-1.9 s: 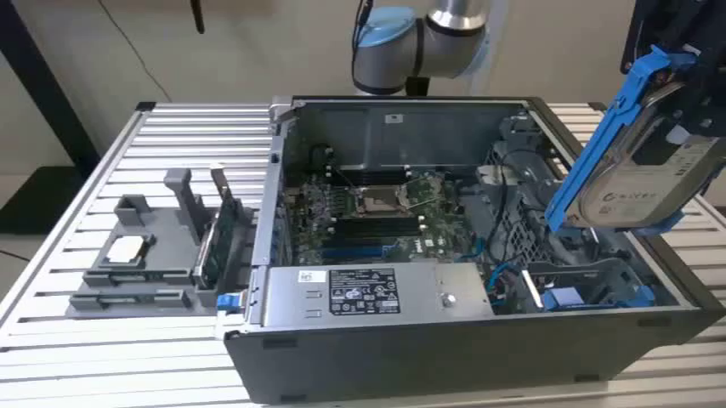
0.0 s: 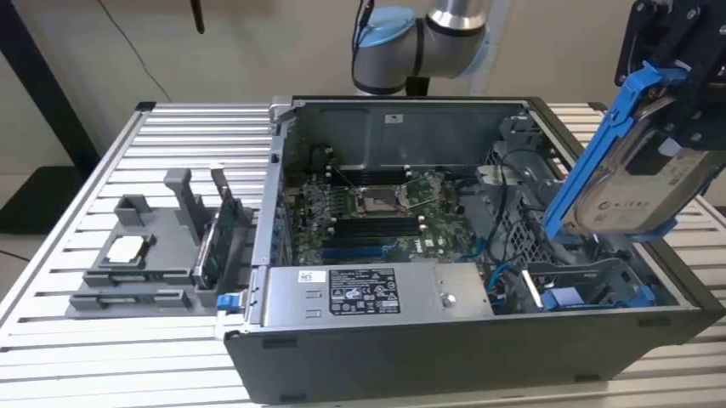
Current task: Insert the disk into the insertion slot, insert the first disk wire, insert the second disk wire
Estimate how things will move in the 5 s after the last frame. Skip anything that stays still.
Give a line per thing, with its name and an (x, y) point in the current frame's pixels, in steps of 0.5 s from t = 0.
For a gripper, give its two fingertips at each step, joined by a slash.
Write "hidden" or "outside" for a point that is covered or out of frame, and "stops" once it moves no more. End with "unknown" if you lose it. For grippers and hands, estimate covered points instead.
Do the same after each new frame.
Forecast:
hard disk in blue caddy: (647, 162) (644, 167) (642, 171) (641, 175) (639, 180) (638, 183) (637, 186) (635, 189) (634, 193) (632, 198) (630, 203)
gripper: (620, 153)/(637, 171) (617, 157)/(634, 176) (615, 161)/(632, 180) (613, 165)/(630, 183) (612, 169)/(629, 187) (612, 173)/(629, 191) (612, 175)/(628, 194) (611, 177)/(627, 196) (609, 179)/(626, 198) (607, 185)/(623, 203) (606, 191)/(622, 210)

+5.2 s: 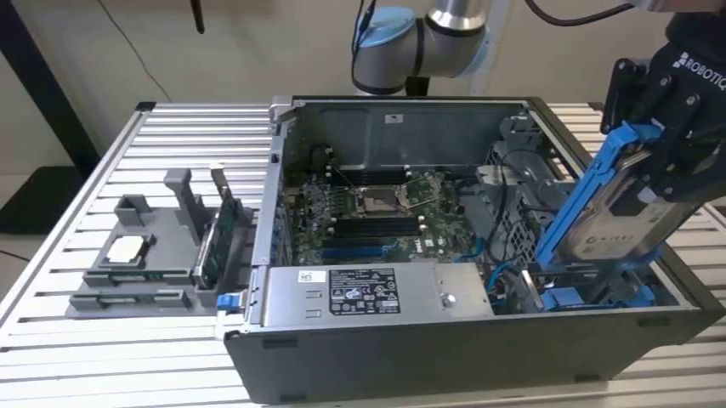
hard disk in blue caddy: (630, 205) (628, 209) (626, 212) (624, 216) (622, 220) (620, 223) (618, 227) (616, 229) (615, 231) (612, 235) (609, 240)
gripper: (606, 193)/(621, 212) (604, 197)/(620, 216) (604, 201)/(619, 220) (604, 204)/(619, 223) (602, 208)/(617, 227) (600, 211)/(614, 230) (598, 214)/(612, 233) (596, 217)/(610, 236) (594, 219)/(608, 238) (590, 224)/(603, 243) (586, 230)/(599, 249)

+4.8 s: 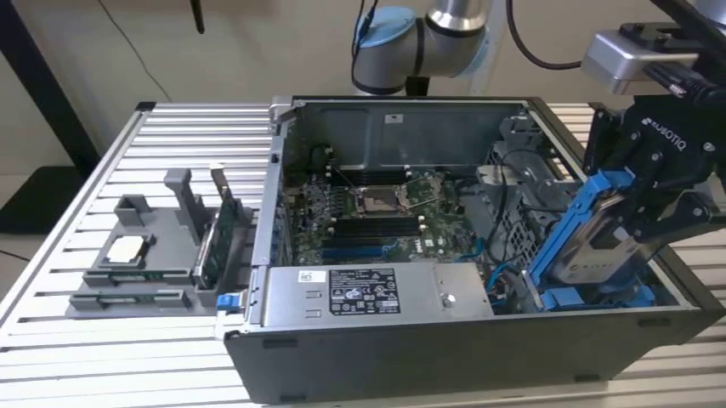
hard disk in blue caddy: (610, 238) (607, 244) (590, 267) (564, 301) stops
gripper: (587, 228)/(600, 247) (583, 233)/(596, 252) (581, 235)/(593, 254) (580, 233)/(595, 255) (581, 226)/(599, 251) (582, 217)/(600, 242) (582, 213)/(600, 238) (580, 210)/(598, 235) (576, 208)/(594, 232) (574, 210)/(590, 231) (575, 212)/(587, 228)

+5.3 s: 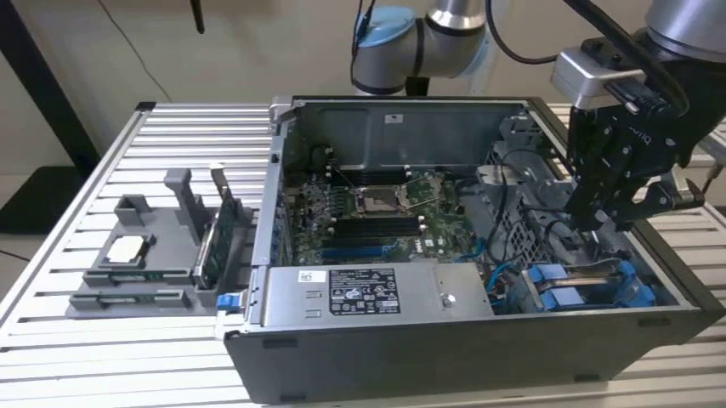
gripper: (575, 211)/(587, 227) (575, 212)/(586, 227) (577, 215)/(584, 224) (578, 216)/(583, 223) (578, 216)/(583, 223) (579, 218)/(584, 224) (584, 221)/(590, 228) (589, 225)/(595, 232) (593, 228)/(599, 235) (597, 231)/(603, 238) (601, 235)/(606, 242)

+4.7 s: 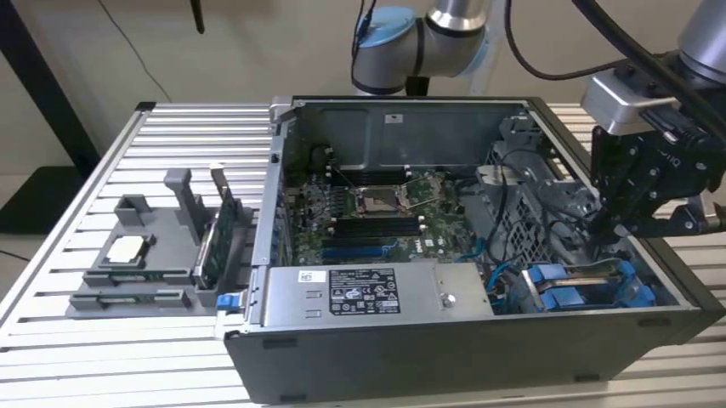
gripper: (599, 233)/(604, 240) (601, 236)/(607, 243) (602, 238)/(607, 245) (602, 238)/(607, 245) (601, 239)/(607, 246) (603, 243)/(608, 250) (603, 247)/(608, 254) (601, 250)/(606, 257) (601, 254)/(606, 261) stops

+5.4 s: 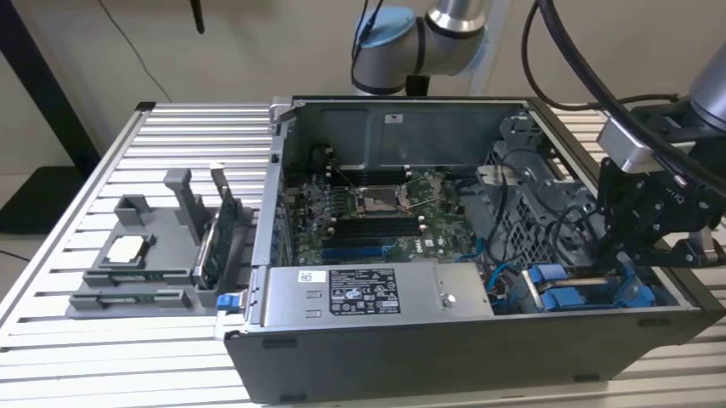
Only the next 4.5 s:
gripper: (602, 259)/(607, 266) (601, 260)/(606, 267) (601, 260)/(605, 267) (600, 260)/(605, 267) (600, 260)/(605, 267) (600, 261)/(604, 268) (597, 259)/(605, 272) (603, 251)/(612, 264) (613, 239)/(621, 252) (617, 233)/(626, 246)

